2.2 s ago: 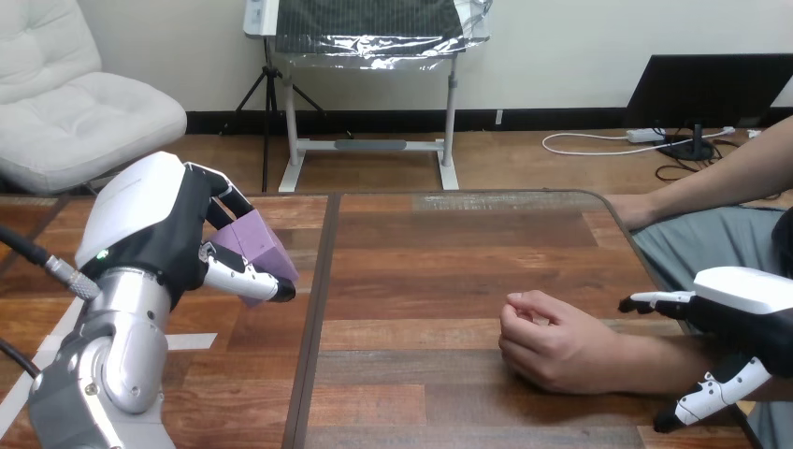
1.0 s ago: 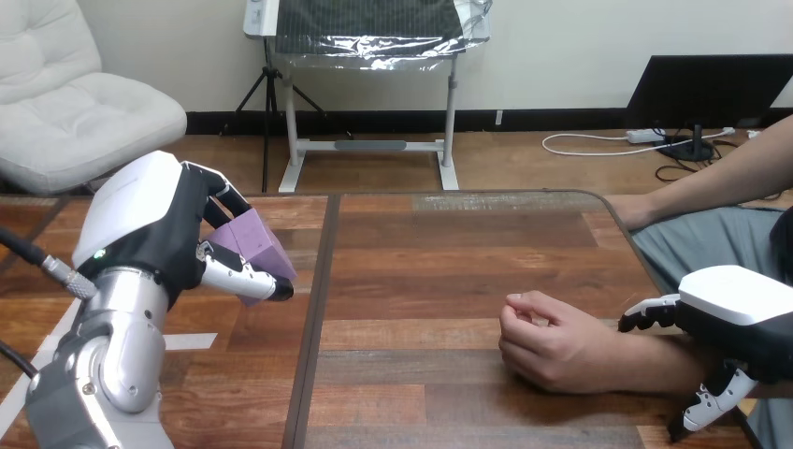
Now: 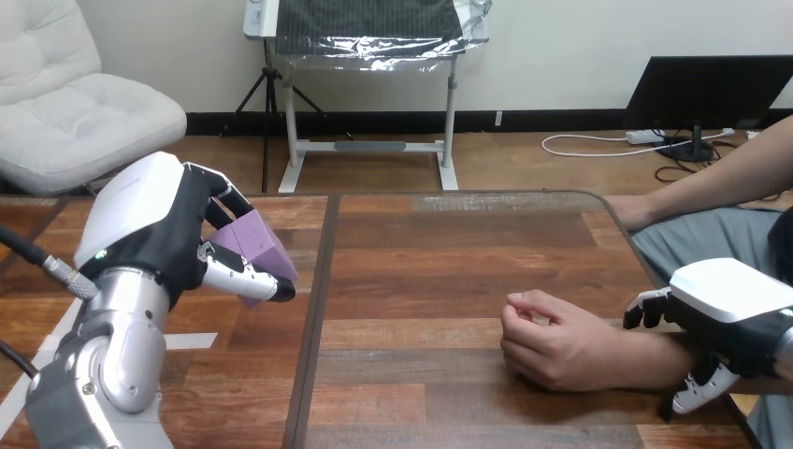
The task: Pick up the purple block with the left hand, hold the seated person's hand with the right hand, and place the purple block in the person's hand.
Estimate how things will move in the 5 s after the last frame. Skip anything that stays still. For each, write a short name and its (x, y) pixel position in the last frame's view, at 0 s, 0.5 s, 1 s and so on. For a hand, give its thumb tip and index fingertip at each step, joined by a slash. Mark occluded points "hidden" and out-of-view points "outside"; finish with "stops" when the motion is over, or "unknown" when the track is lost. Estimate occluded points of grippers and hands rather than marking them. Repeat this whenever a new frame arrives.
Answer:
purple block: (253, 258) (253, 258) (253, 258) (254, 260) (254, 260) (255, 261) (256, 263) (261, 264) (273, 266) (287, 268) (299, 266)
left robot hand: (294, 293)/(256, 218) (294, 293)/(256, 218) (294, 293)/(257, 219) (295, 294)/(258, 220) (295, 295)/(258, 220) (295, 295)/(258, 221) (296, 296)/(260, 222) (301, 297)/(267, 225) (309, 299)/(278, 229) (321, 298)/(289, 233) (332, 294)/(300, 232)
right robot hand: (663, 414)/(626, 325) (647, 401)/(619, 324) (632, 396)/(612, 323) (622, 391)/(608, 322) (614, 389)/(605, 318) (610, 388)/(601, 315) (608, 391)/(597, 315) (602, 399)/(592, 317) (595, 401)/(586, 320) (584, 398)/(576, 318) (569, 390)/(561, 312)
human hand: (508, 296)/(517, 315) (506, 296)/(514, 315) (501, 297)/(511, 315) (498, 297)/(508, 314) (498, 294)/(506, 310) (497, 293)/(502, 309) (498, 292)/(496, 306) (503, 280)/(471, 310) (493, 283)/(448, 327) (473, 282)/(430, 333) (455, 272)/(406, 338)

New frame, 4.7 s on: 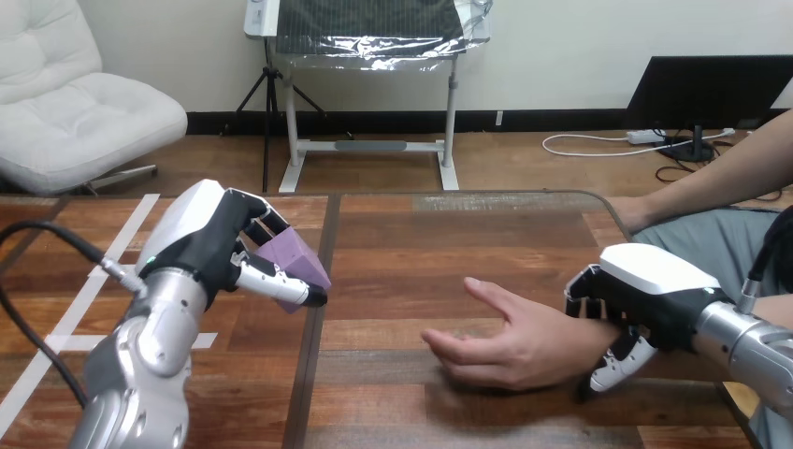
purple block: (292, 269) (304, 264) (330, 265) (353, 265) (372, 267) (398, 269) (405, 275) (410, 278) (415, 279) (422, 277) (428, 258)
left robot hand: (326, 298)/(294, 234) (336, 291)/(305, 231) (362, 293)/(333, 232) (383, 294)/(356, 233) (400, 295)/(374, 236) (423, 296)/(400, 238) (431, 301)/(408, 246) (436, 304)/(413, 248) (441, 304)/(418, 249) (447, 300)/(423, 246) (461, 274)/(430, 223)
right robot hand: (580, 397)/(571, 316) (563, 386)/(554, 309) (543, 376)/(535, 301) (527, 371)/(520, 295) (515, 362)/(512, 289) (512, 361)/(509, 288) (515, 363)/(513, 291) (517, 365)/(515, 294) (520, 366)/(519, 295) (519, 368)/(522, 296) (510, 361)/(523, 284)
human hand: (465, 280)/(423, 334) (449, 267)/(395, 341) (430, 256)/(369, 339) (416, 244)/(349, 330) (410, 236)/(343, 320) (409, 236)/(364, 300) (415, 242)/(378, 304) (419, 244)/(382, 306) (423, 246)/(385, 308) (429, 244)/(391, 305) (445, 225)/(398, 288)

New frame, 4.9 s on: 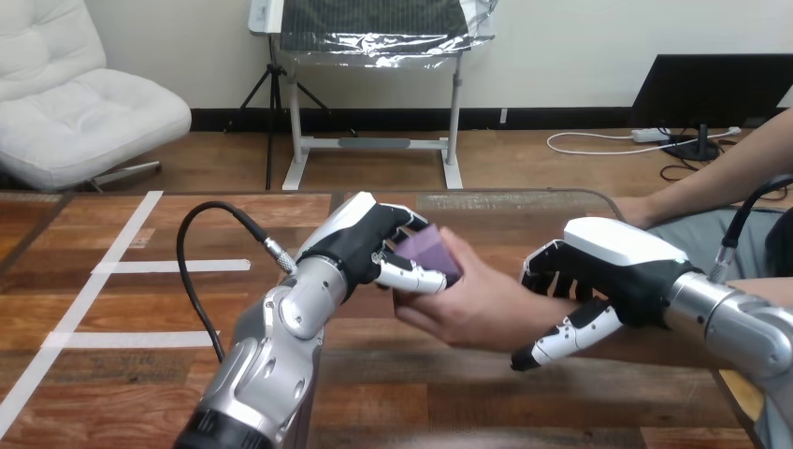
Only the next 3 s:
purple block: (428, 262) (432, 242) (430, 253) (428, 257) (427, 258) stops
left robot hand: (457, 280)/(430, 227) (475, 249)/(430, 207) (474, 212)/(437, 191) (444, 192)/(407, 172) (396, 191)/(357, 161) (336, 185)/(309, 149) (276, 168)/(285, 128)
right robot hand: (513, 365)/(525, 288) (499, 347)/(512, 268) (500, 331)/(495, 261) (506, 309)/(488, 248) (515, 281)/(492, 225) (537, 245)/(496, 194) (563, 232)/(497, 171)
human hand: (442, 229)/(398, 290) (454, 208)/(401, 278) (452, 223)/(398, 269) (444, 222)/(394, 261) (443, 224)/(394, 264) (440, 230)/(393, 273) (441, 231)/(395, 273)

